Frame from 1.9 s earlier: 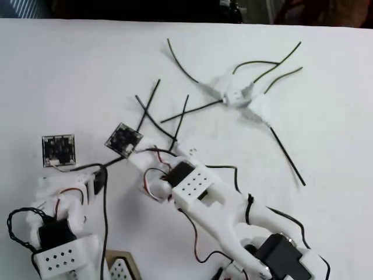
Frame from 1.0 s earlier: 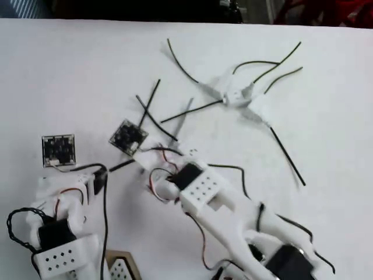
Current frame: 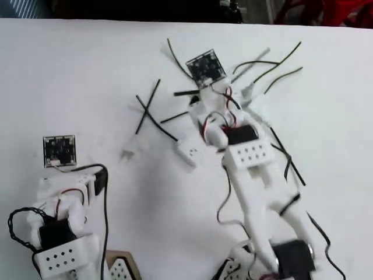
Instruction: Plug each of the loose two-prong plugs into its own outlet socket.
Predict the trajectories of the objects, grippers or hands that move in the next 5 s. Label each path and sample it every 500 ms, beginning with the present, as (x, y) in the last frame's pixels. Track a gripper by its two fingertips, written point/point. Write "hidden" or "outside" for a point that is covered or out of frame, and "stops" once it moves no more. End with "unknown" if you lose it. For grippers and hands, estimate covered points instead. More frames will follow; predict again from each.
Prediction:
white socket with black wire: hidden hidden (184, 125) (184, 117) (196, 108) stops
white plug with black wire: (130, 146) (130, 146) (130, 146) (130, 146) (130, 146) (130, 146) (130, 146) (128, 148) (123, 152) (120, 156) (119, 160)
right gripper: (196, 98)/(207, 94) (177, 116)/(186, 109) (157, 135)/(164, 124) (157, 123)/(164, 113) (208, 96)/(220, 95) (176, 119)/(190, 114) (145, 142)/(161, 132) (126, 156)/(143, 143) (120, 158)/(135, 145) (117, 160)/(130, 149) (116, 162)/(129, 151)

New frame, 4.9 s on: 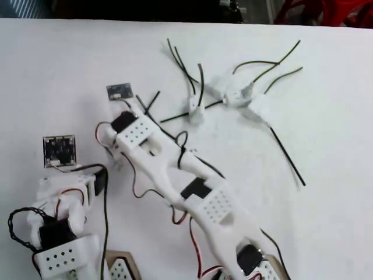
left gripper: (104, 172)/(99, 171) (93, 170)/(88, 171) (86, 169)/(81, 170) (82, 168)/(77, 169) stops
right gripper: (117, 161)/(130, 150) (111, 164)/(128, 153) (111, 167)/(129, 156) (118, 165)/(135, 154) (144, 154)/(158, 144) (160, 159)/(174, 150) (155, 168)/(168, 158) (152, 167)/(165, 157) (160, 162)/(173, 153) (163, 160)/(177, 150) (163, 162)/(176, 152)

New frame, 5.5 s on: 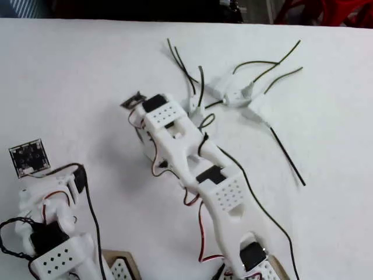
left gripper: (82, 168)/(77, 169) (82, 168)/(77, 169) (82, 168)/(77, 169) (82, 168)/(77, 169) (82, 168)/(77, 169) (82, 168)/(77, 169) (82, 168)/(77, 169) (88, 167)/(83, 168) (114, 160)/(98, 156) (145, 152)/(114, 142) (166, 148)/(124, 134)
right gripper: (162, 166)/(175, 156) (165, 170)/(178, 160) (165, 168)/(178, 158) (166, 169)/(177, 160) (167, 172)/(177, 164) (166, 172)/(175, 164) (166, 172)/(176, 164) (167, 169)/(176, 161) (167, 165)/(176, 157) (166, 161)/(175, 153) (180, 143)/(191, 137)

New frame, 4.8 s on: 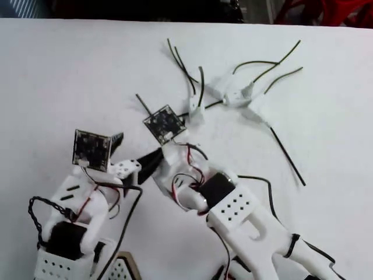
white socket with black wire: (193, 148) (193, 148) (191, 149) (183, 153) (170, 151) (156, 150) hidden (141, 160) hidden hidden hidden
left gripper: (163, 148)/(123, 133) (168, 148)/(127, 135) (167, 145)/(126, 137) (156, 141)/(113, 138) (165, 157)/(125, 148) (174, 174)/(136, 159) (187, 178)/(150, 161) (176, 175)/(141, 161) (158, 169)/(134, 162) (150, 166)/(138, 162) (149, 162)/(139, 155)
right gripper: (166, 158)/(175, 150) (197, 129)/(209, 125) (205, 134)/(216, 130) (200, 146)/(211, 142) (205, 136)/(216, 133) (210, 126)/(222, 124) (217, 121)/(228, 119) (220, 120)/(232, 118) stops

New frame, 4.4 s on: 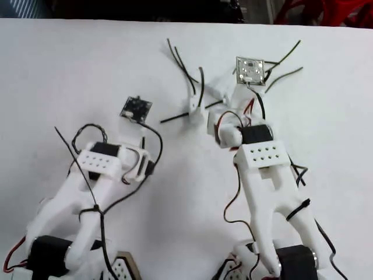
left gripper: (150, 167)/(138, 163) (150, 163)/(139, 157) (149, 158)/(140, 150) (137, 155)/(129, 147) (117, 152)/(110, 147) (96, 149)/(91, 148) (82, 152)/(77, 152) (76, 153)/(71, 154) stops
right gripper: (220, 120)/(232, 118) (220, 120)/(232, 118) (220, 121)/(232, 119) (212, 125)/(223, 122) (197, 132)/(208, 128) (182, 138)/(193, 133) (143, 147)/(152, 139) (126, 149)/(135, 140) (127, 150)/(135, 141) (129, 153)/(137, 144) (131, 156)/(139, 147)

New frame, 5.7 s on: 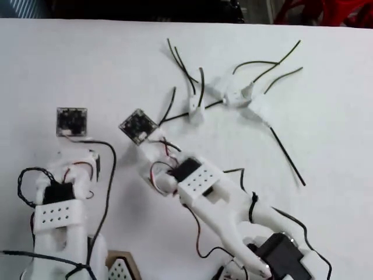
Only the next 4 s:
left gripper: (98, 160)/(93, 159) (100, 157)/(95, 157) (93, 148)/(89, 147) (93, 143)/(88, 143) (96, 143)/(91, 143) (99, 143)/(94, 143) (105, 156)/(100, 155) (111, 172)/(106, 171) (117, 188)/(112, 186)
right gripper: (138, 157)/(146, 147) (156, 136)/(161, 131) (162, 131)/(167, 128) (177, 133)/(181, 131) (197, 141)/(202, 139) (217, 149)/(222, 148) (223, 162)/(228, 161) (225, 177)/(230, 176) (227, 191)/(232, 190)

